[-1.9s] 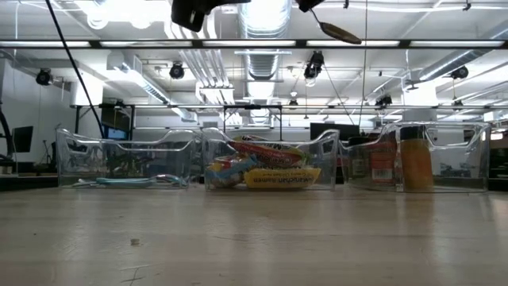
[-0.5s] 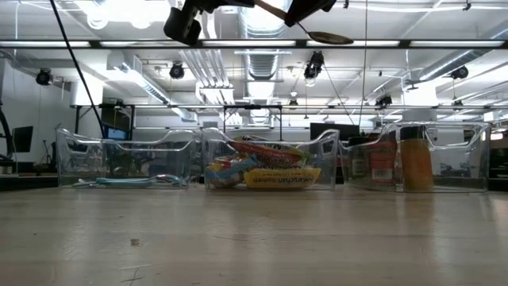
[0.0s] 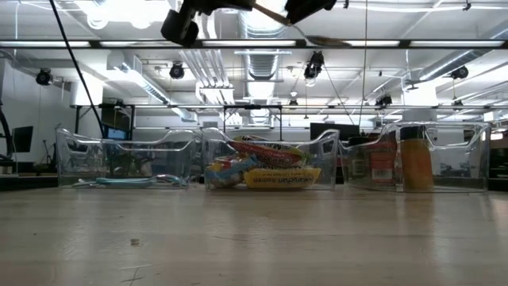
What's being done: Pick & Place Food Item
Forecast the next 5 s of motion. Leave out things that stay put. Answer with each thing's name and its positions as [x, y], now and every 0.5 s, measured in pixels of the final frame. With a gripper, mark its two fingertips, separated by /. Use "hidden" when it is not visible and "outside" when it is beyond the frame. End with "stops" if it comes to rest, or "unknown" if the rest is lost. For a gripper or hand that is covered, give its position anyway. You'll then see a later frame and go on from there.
metal spoon with wooden handle: [300, 29] [207, 35] [176, 73] [168, 105] [159, 137] [158, 151] [163, 153] [167, 156] [158, 166] [148, 177] [144, 181]
teal utensil: [138, 181] [138, 181] [138, 181] [138, 181] [138, 181] [140, 177] [143, 171] [147, 165] [145, 172] [142, 179] [141, 182]
robot's left gripper: [251, 6]/[253, 1] [201, 31]/[203, 28] [152, 47]/[155, 45] [132, 85]/[135, 83] [136, 117]/[138, 115] [147, 130]/[149, 129] [153, 131]/[156, 130] [149, 132]/[152, 131] [146, 133]/[149, 131] [129, 137]/[138, 134] [143, 121]/[150, 117]
robot's right gripper: [288, 15]/[287, 26] outside outside outside outside/[372, 3] outside/[372, 4] outside/[372, 5] outside/[372, 6] outside/[372, 6] outside/[372, 5] outside/[375, 3]

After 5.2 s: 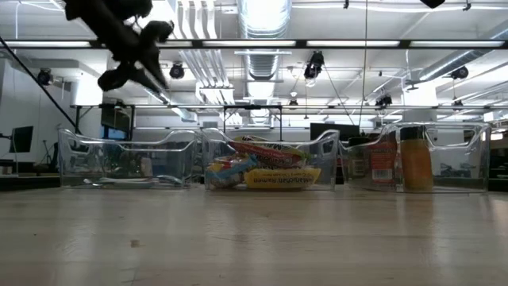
robot's left gripper: [159, 96]/[165, 90] [186, 9]/outside outside outside outside [149, 14]/[149, 12] [132, 31]/[131, 29] [122, 60]/[120, 58] [124, 77]/[123, 76] [127, 98]/[126, 97] [130, 103]/[129, 102]
robot's right gripper: outside outside outside outside outside outside outside outside outside [460, 5]/[420, 38] [460, 13]/[420, 41]

